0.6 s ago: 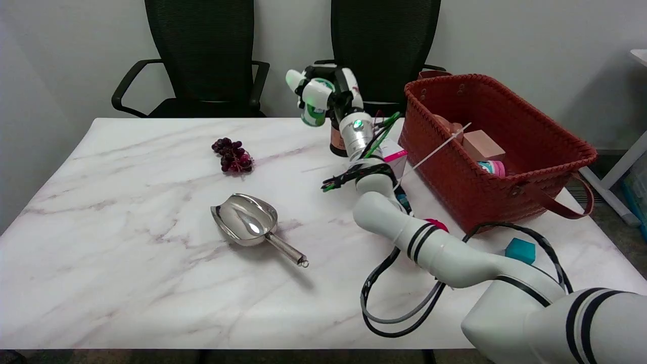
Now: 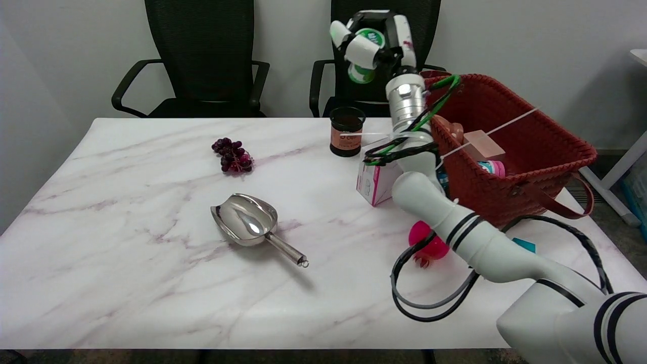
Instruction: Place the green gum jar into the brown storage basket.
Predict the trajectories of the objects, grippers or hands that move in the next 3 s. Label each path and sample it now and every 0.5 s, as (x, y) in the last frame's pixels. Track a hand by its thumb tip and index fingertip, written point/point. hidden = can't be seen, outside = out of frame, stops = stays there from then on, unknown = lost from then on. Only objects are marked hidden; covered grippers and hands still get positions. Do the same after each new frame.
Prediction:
green gum jar: (365, 56) (421, 46) (468, 59) (495, 84) (502, 101) hidden hidden
white robot hand: (335, 25)/(341, 49) (390, 16)/(394, 38) (439, 30)/(439, 51) (465, 59)/(464, 78) (470, 81)/(476, 88) (464, 93)/(496, 58) (458, 105)/(517, 27)

